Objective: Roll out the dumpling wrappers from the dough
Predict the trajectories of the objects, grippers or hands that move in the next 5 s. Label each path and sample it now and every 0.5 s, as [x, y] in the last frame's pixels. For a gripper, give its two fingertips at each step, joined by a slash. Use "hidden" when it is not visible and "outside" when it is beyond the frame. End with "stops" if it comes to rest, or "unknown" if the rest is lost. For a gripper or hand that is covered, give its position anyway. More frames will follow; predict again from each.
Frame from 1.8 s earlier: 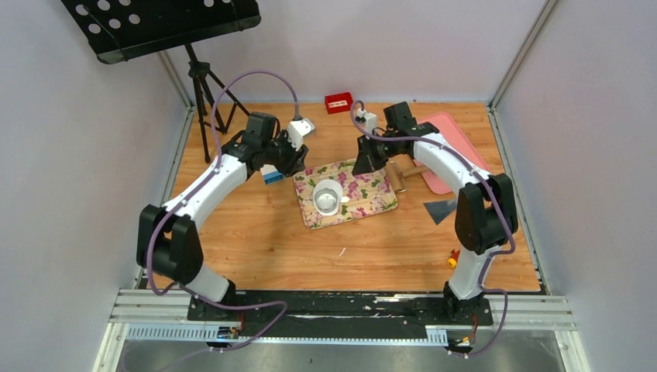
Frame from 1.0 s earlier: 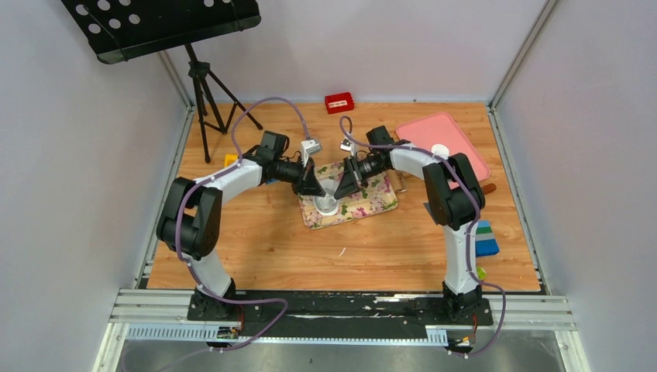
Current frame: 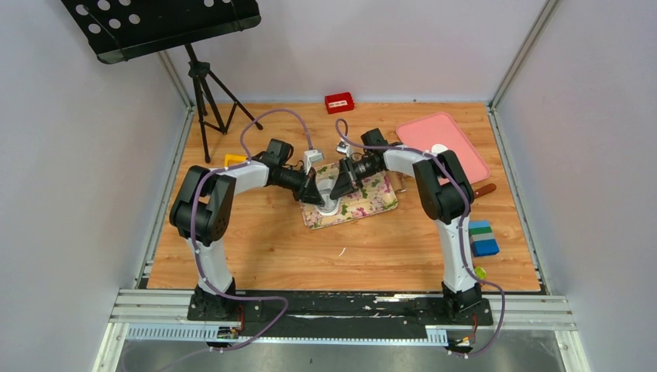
robot's left gripper: [324, 204]/[324, 204] [325, 202]/[325, 202] [326, 199]/[326, 199] [327, 197]/[327, 197] [329, 197]/[329, 197] [331, 198]/[331, 198] [330, 198]/[330, 198] [329, 196]/[329, 196] [315, 176]/[325, 185] [288, 151]/[305, 161] [304, 167]/[313, 175]
robot's right gripper: [331, 196]/[331, 196] [331, 197]/[331, 197] [331, 197]/[331, 198] [332, 198]/[332, 198] [332, 198]/[332, 198] [332, 198]/[332, 198] [332, 198]/[332, 198] [332, 197]/[332, 197] [338, 186]/[345, 180] [326, 199]/[329, 175] [322, 205]/[323, 181]

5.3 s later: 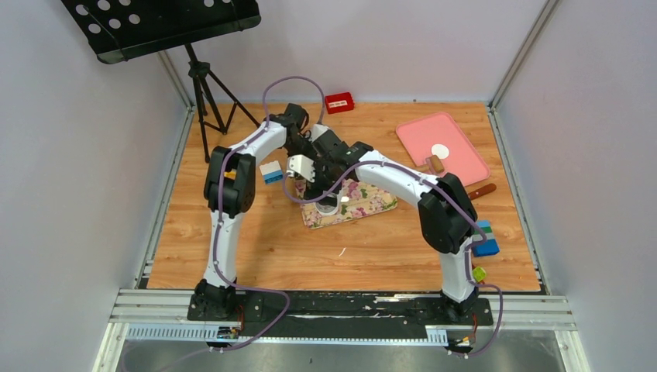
wooden double-ended roller: [411, 173] [417, 166] [419, 163] [419, 163] [419, 163] [419, 163] [419, 163] [421, 162] [428, 158] [435, 226] [416, 236]
robot's right gripper: [323, 203]/[325, 179] [329, 197]/[333, 172] [337, 204]/[342, 178] [335, 207]/[340, 182] [336, 199]/[343, 173] [404, 156]/[408, 127] [428, 165]/[420, 141] [425, 163]/[420, 153] [426, 155]/[424, 149] [432, 224]/[429, 218] [432, 236]/[421, 209]

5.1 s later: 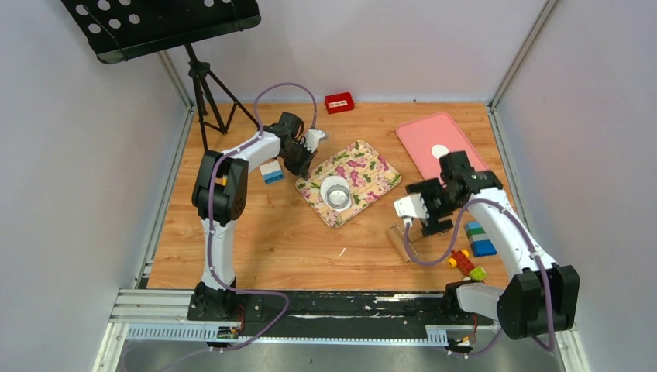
robot's right gripper: [428, 224]/[418, 197] [345, 194]/[338, 169] [338, 199]/[332, 174] [339, 204]/[335, 180] [339, 204]/[335, 182] stops

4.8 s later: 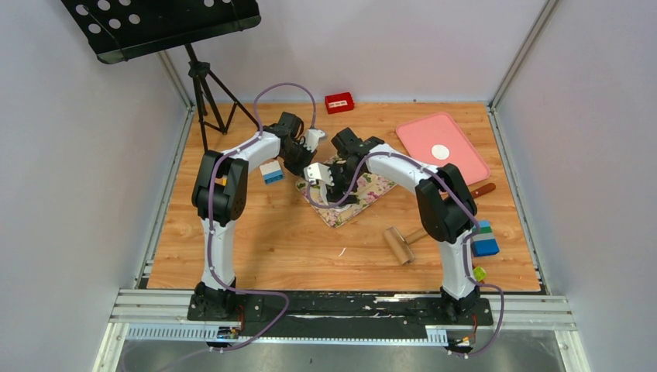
robot's right gripper: [341, 204]/[336, 186] [339, 205]/[337, 186] [338, 205]/[339, 185] [338, 205]/[340, 186] [340, 206]/[339, 186] [342, 205]/[337, 186] [340, 205]/[338, 186] [339, 205]/[341, 186] [338, 204]/[341, 185] [347, 212]/[351, 189] [344, 193]/[349, 168]

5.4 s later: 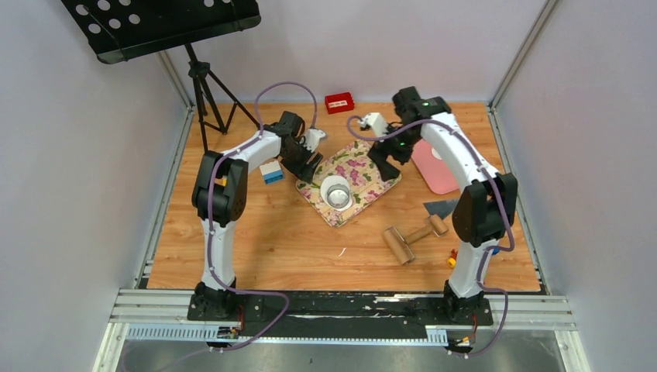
wooden double-ended roller: [413, 238] [413, 238] [413, 238] [413, 238] [413, 238] [412, 239] [411, 241] [408, 243] [402, 245] [394, 249] [392, 250]
metal scraper with wooden handle: [457, 202] [457, 202] [457, 202] [457, 202] [457, 202] [457, 203] [455, 203] [457, 207] [457, 211] [456, 209] [444, 193]
robot's left gripper: [297, 172]/[310, 182] [290, 165]/[306, 180] [292, 166]/[307, 183] [290, 168]/[305, 185] [290, 164]/[306, 182] [294, 165]/[309, 183] [292, 166]/[307, 185] [291, 163]/[306, 183] [292, 164]/[307, 184] [296, 163]/[310, 183] [341, 155]/[351, 177]
robot's right gripper: [383, 180]/[393, 160] [459, 197]/[464, 177] [476, 193]/[474, 173] [453, 181]/[472, 177] [466, 182]/[487, 187] [464, 187]/[484, 193] [464, 190]/[478, 193] [460, 195]/[467, 197] [457, 197]/[464, 199] [464, 193]/[471, 196] [448, 163]/[454, 165]

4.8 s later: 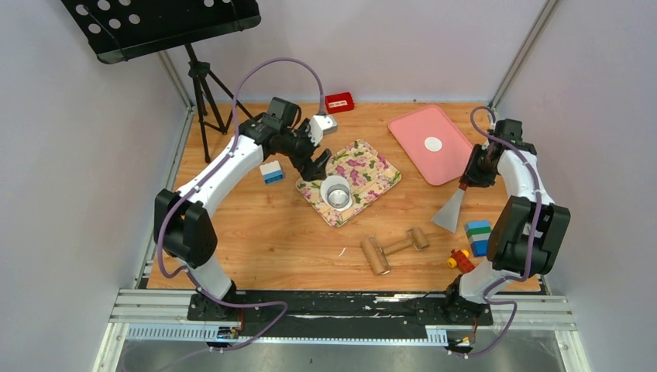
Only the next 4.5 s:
metal scraper with wooden handle: [456, 199] [425, 182] [395, 165] [389, 164] [383, 162] [354, 171] [325, 179] [316, 174] [313, 165] [314, 164]
robot's left gripper: [314, 157]/[326, 178] [370, 166]/[377, 185] [379, 170]/[388, 185] [384, 183]/[387, 187] [367, 179]/[367, 179] [307, 186]/[307, 186] [305, 177]/[305, 177] [298, 162]/[298, 162] stops
robot's right gripper: [461, 181]/[468, 183] [420, 138]/[427, 139] [398, 144]/[404, 145] [392, 144]/[398, 146] [397, 141]/[406, 144] [398, 144]/[404, 147] [419, 144]/[424, 145] [430, 169]/[435, 170] [425, 176]/[429, 178] [404, 178]/[409, 180]

